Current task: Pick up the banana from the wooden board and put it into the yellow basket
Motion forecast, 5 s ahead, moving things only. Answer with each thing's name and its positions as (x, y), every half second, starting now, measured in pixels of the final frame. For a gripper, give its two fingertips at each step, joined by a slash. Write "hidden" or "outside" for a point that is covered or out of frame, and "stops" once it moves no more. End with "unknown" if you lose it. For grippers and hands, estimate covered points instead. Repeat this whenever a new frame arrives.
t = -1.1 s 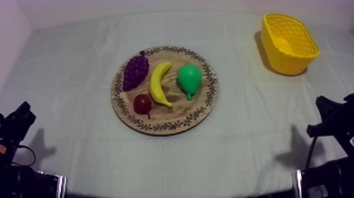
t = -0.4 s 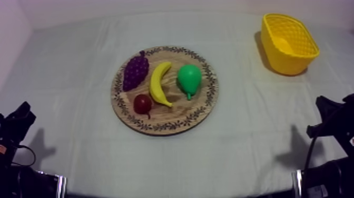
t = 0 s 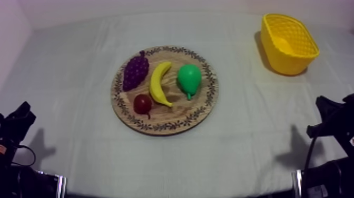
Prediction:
robot's right gripper: (319, 99)/(319, 99) (319, 99)/(319, 99) (319, 99)/(319, 99) (318, 99)/(319, 99) (325, 77)/(325, 76) (311, 25)/(311, 24) outside outside (175, 19)/(176, 19) (152, 38)/(153, 38) (137, 37)/(166, 30)

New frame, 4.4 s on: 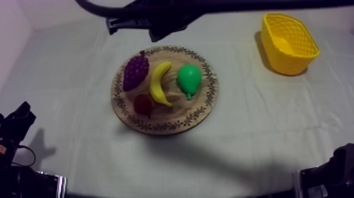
yellow banana: (158, 85) (158, 85) (158, 85) (158, 85) (158, 85) (159, 85) (164, 81) (184, 54) (231, 10) (250, 23) (269, 35)
robot's right gripper: (154, 37)/(155, 36) (144, 36)/(161, 32) (128, 40)/(175, 28) (136, 57)/(175, 45) (141, 78)/(172, 66) (145, 87)/(169, 77) (152, 84)/(164, 79) (168, 53)/(181, 48) outside outside (287, 25)/(298, 25)

